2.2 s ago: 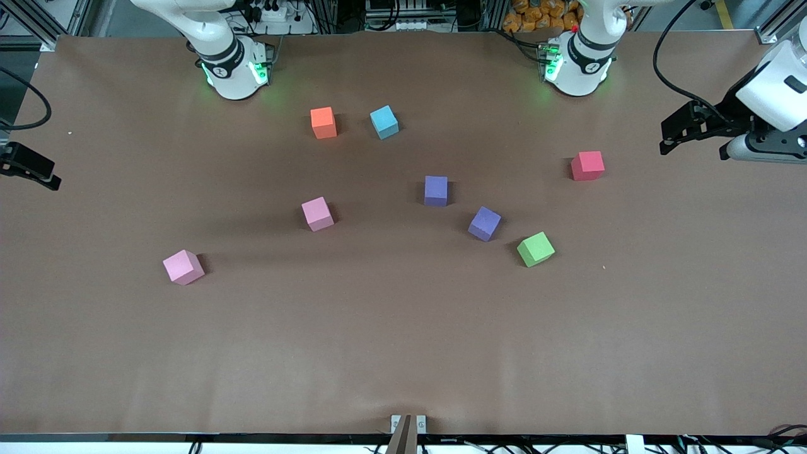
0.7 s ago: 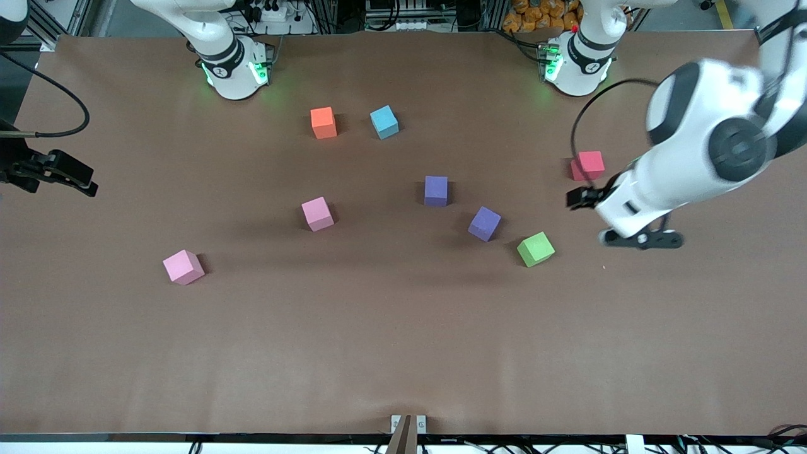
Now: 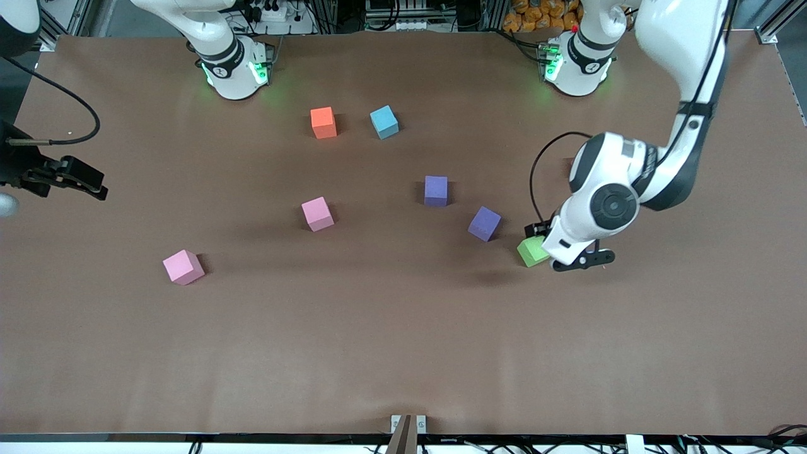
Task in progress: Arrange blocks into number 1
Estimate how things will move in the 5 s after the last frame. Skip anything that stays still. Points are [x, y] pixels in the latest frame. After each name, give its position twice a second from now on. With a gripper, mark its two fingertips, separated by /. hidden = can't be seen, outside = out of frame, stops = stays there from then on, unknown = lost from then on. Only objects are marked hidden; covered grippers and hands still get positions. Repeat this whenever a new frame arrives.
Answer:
green block: [536, 250] [536, 250] [536, 250] [536, 250] [536, 250] hidden hidden [386, 170] stops
robot's left gripper: [535, 234]/[571, 227] [527, 250]/[559, 238] [524, 254]/[554, 239] [522, 252]/[550, 239] [526, 254]/[545, 245] [472, 226]/[493, 219] [406, 178]/[427, 174] [377, 168]/[397, 165] [370, 171]/[390, 168] [362, 170]/[393, 164] [376, 151]/[403, 139]
robot's right gripper: [52, 193]/[105, 196] [64, 201]/[115, 203] [103, 231]/[147, 236] [135, 257]/[173, 261] [147, 264]/[183, 257] [151, 270]/[186, 259] [154, 275]/[189, 263] [163, 276]/[197, 264] [166, 275]/[198, 262] [160, 273]/[190, 261] [168, 272]/[189, 264]

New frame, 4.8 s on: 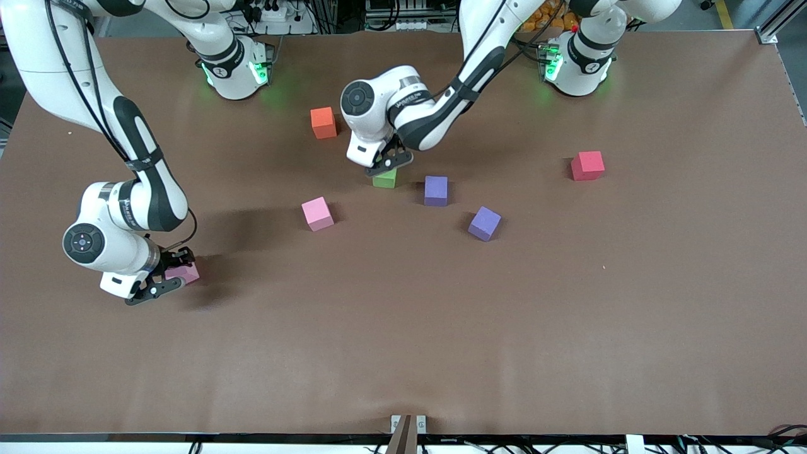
light blue block: hidden hidden hidden hidden hidden [385, 128] [388, 137] [388, 150] [387, 157] stops
pink block: [180, 270] [179, 273] [173, 279] [169, 283] [170, 284] [174, 283] [198, 274] [202, 275] [205, 276] [219, 274] [237, 272]
robot's left gripper: [373, 159]/[402, 148] [372, 141]/[400, 128] [368, 132]/[395, 119] [369, 128]/[396, 115] [373, 124]/[390, 116] [380, 126]/[399, 124] [385, 133]/[402, 133] [381, 143]/[398, 144] [377, 154]/[394, 154] [371, 156]/[400, 155] [371, 149]/[403, 147]
robot's right gripper: [167, 272]/[188, 264] [170, 273]/[190, 265] [158, 279]/[181, 274] [157, 279]/[182, 277] [159, 278]/[184, 279] [165, 277]/[188, 280] [193, 265]/[215, 271] [195, 266]/[216, 273] [196, 267]/[217, 274] [210, 265]/[232, 271] [227, 264]/[250, 268]

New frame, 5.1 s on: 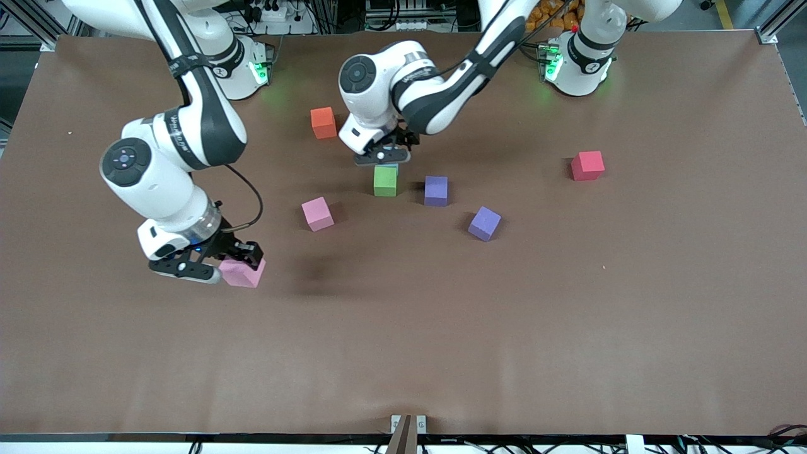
pink block: [242, 271] [286, 260] [329, 248] [351, 235] [372, 221] [384, 211] [386, 205] stops
purple block: [484, 224] hidden hidden hidden hidden [484, 224] [484, 224] [485, 224] [487, 223] [486, 222] [473, 208]
robot's left gripper: [375, 152]/[408, 148] [434, 203]/[467, 190] [465, 224]/[492, 202] [474, 227]/[494, 200] [482, 239]/[493, 208] [478, 231]/[492, 203] [478, 234]/[491, 206] [480, 234]/[492, 212] [481, 232]/[491, 216] [479, 231]/[490, 217] [465, 217]/[479, 204]
robot's right gripper: [233, 263]/[256, 267] [280, 255]/[303, 256] [320, 241]/[342, 243] [352, 227]/[374, 227] [363, 220]/[384, 219] [372, 209]/[392, 208] [372, 204]/[392, 202] [375, 200]/[394, 198] [372, 199]/[398, 198] [354, 206]/[387, 207] [283, 234]/[315, 246]

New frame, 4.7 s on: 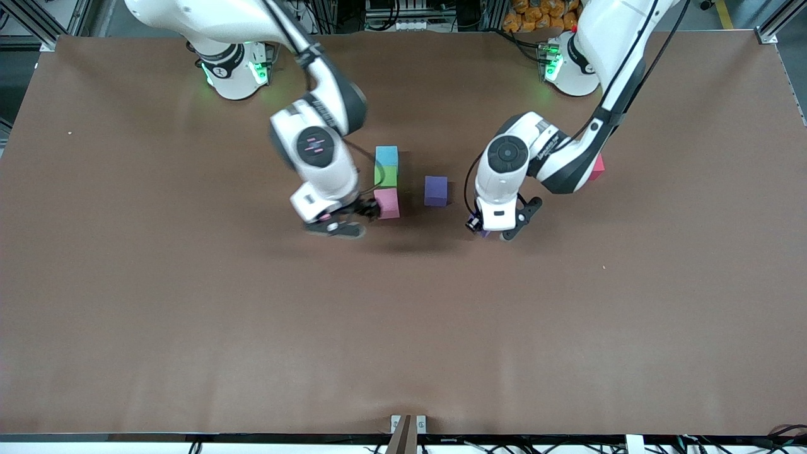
pink block: [318, 213] [318, 213] [318, 213] [318, 213] [318, 213] [318, 213] [318, 209] [316, 205] [317, 210] [311, 223] [307, 237]
purple block: [485, 221] [465, 200] [413, 150] [404, 145] [396, 140] [388, 135] hidden hidden hidden hidden [385, 143]
robot's left gripper: [477, 228]/[489, 214] [456, 207]/[470, 194] [401, 146]/[418, 137] [378, 104]/[396, 99] [380, 120]/[397, 117] [379, 133]/[396, 132] [381, 141]/[398, 140] [376, 142]/[393, 141] [374, 144]/[392, 143] [368, 145]/[398, 143] [371, 138]/[402, 135]
robot's right gripper: [336, 214]/[369, 218] [270, 237]/[300, 252] [284, 221]/[306, 243] [292, 209]/[312, 230] [296, 201]/[317, 223] [297, 200]/[317, 221] [303, 193]/[323, 214] [304, 197]/[320, 213] [307, 202]/[320, 216] [300, 217]/[317, 228] [294, 234]/[314, 240]

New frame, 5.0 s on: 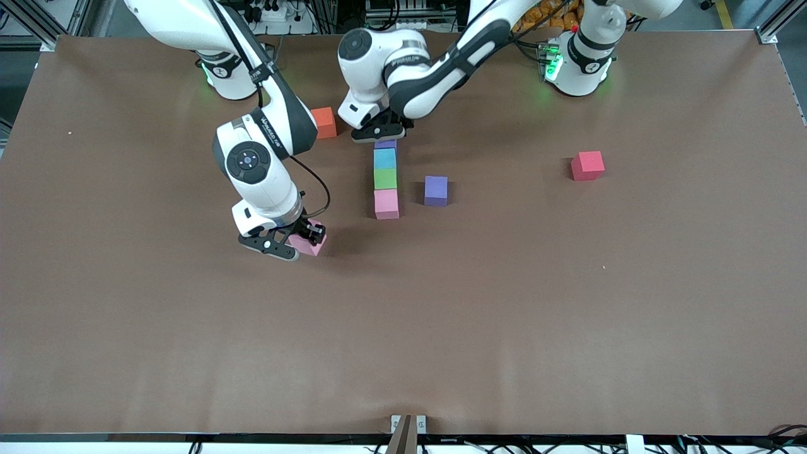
pink block: [306, 238] [317, 247] [328, 256] [355, 251] [382, 237] [387, 233] [388, 230] [388, 226] [387, 221] stops
robot's left gripper: [372, 138]/[403, 134] [388, 157]/[422, 149] [467, 222]/[503, 208] [544, 255]/[581, 240] [573, 235]/[612, 223] [614, 209]/[657, 202] [651, 188]/[699, 180] [669, 160]/[722, 157] [670, 155]/[725, 157] stops
robot's right gripper: [294, 235]/[314, 241] [297, 247]/[318, 251] [312, 258]/[335, 259] [342, 255]/[364, 255] [373, 239]/[393, 238] [377, 236]/[398, 235] [376, 232]/[396, 231] [378, 228]/[398, 226] [376, 223]/[397, 221] [368, 220]/[399, 218] [352, 224]/[386, 224]

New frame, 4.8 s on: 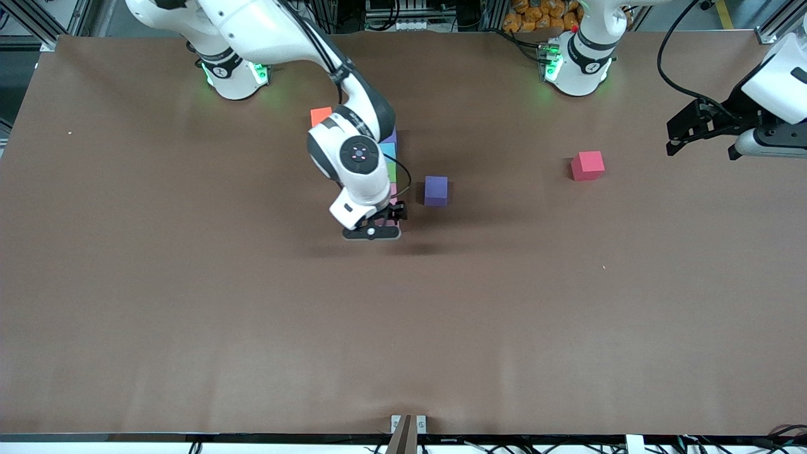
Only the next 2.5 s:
robot's right gripper: [362, 222]/[395, 221] [288, 231]/[328, 235] [129, 225]/[175, 226] [54, 210]/[106, 210] [52, 196]/[105, 196] [55, 198]/[107, 199]

